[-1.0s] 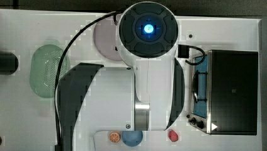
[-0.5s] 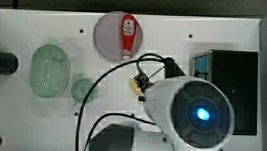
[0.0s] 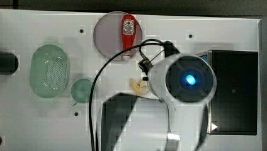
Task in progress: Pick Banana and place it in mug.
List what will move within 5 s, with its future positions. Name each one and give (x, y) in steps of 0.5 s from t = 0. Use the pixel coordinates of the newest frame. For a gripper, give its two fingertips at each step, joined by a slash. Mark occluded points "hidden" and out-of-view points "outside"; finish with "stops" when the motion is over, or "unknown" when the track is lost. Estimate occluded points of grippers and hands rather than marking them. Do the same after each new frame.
peeled yellow banana: (140, 90) (140, 90) hidden hidden hidden hidden hidden hidden (74, 96) hidden hidden
gripper: (165, 90)/(148, 70) (153, 90)/(135, 81) (152, 89)/(135, 86) (149, 93)/(133, 91) (142, 91)/(134, 90) (149, 81)/(140, 80) (143, 75)/(131, 74) (111, 82)/(98, 80) (71, 94)/(59, 91) (82, 97)/(73, 94) (95, 99)/(81, 93)

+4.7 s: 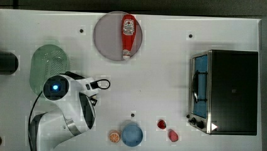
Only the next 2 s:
gripper: (89, 100)/(80, 96) (92, 96)/(74, 89) (97, 87)/(78, 76) (142, 80)/(121, 57) (169, 94)/(149, 67)

